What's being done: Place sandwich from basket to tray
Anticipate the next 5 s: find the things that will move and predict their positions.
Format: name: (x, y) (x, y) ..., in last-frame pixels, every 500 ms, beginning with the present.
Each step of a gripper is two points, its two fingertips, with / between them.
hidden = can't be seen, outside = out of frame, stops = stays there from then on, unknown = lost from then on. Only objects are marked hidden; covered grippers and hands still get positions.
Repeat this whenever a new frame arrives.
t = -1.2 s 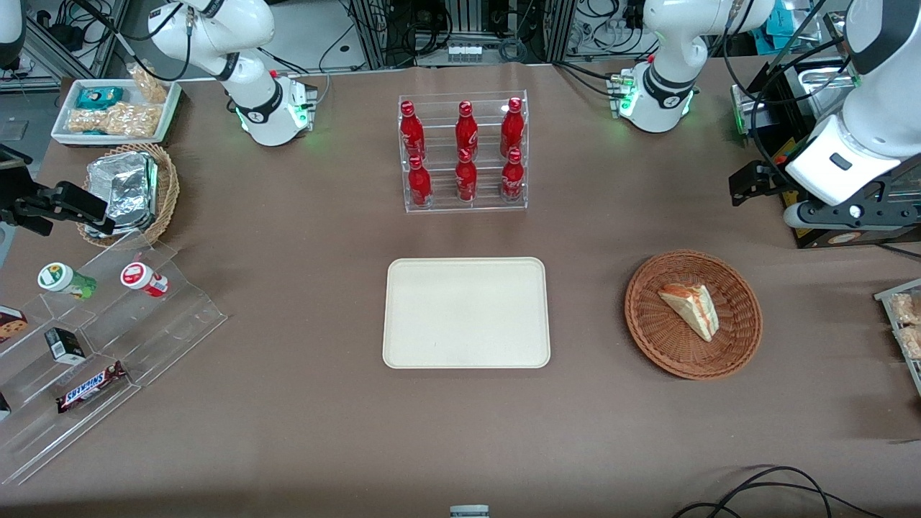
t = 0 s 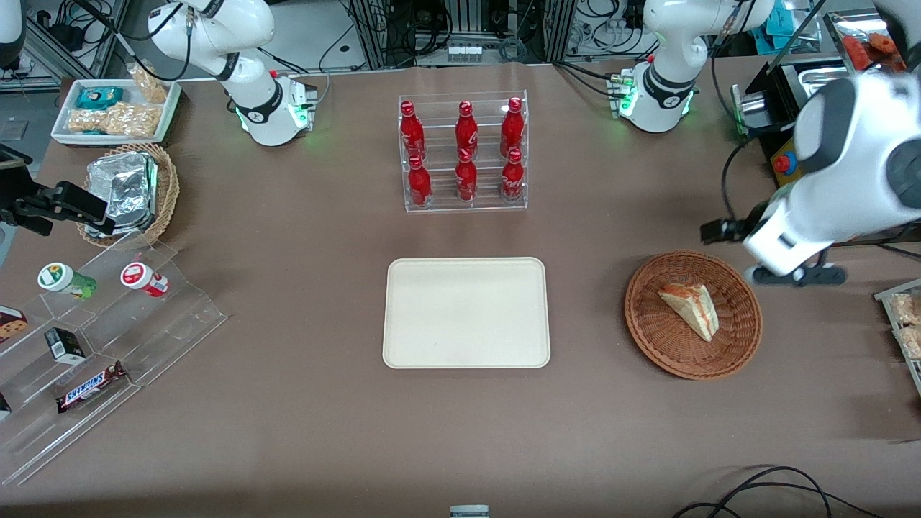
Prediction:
triangular sandwich: (692, 308) (692, 308) (692, 308) (687, 307) (663, 303) (629, 300) (561, 304) (494, 309) (456, 311) stops
right gripper: (750, 275)/(784, 276) (721, 303)/(751, 302) (709, 311)/(733, 295) (689, 316)/(706, 300) (664, 311)/(680, 296) (628, 309)/(644, 296) (557, 312)/(575, 304) (487, 315)/(506, 312) (464, 303)/(488, 301) (505, 275)/(537, 268) (613, 273)/(644, 266)

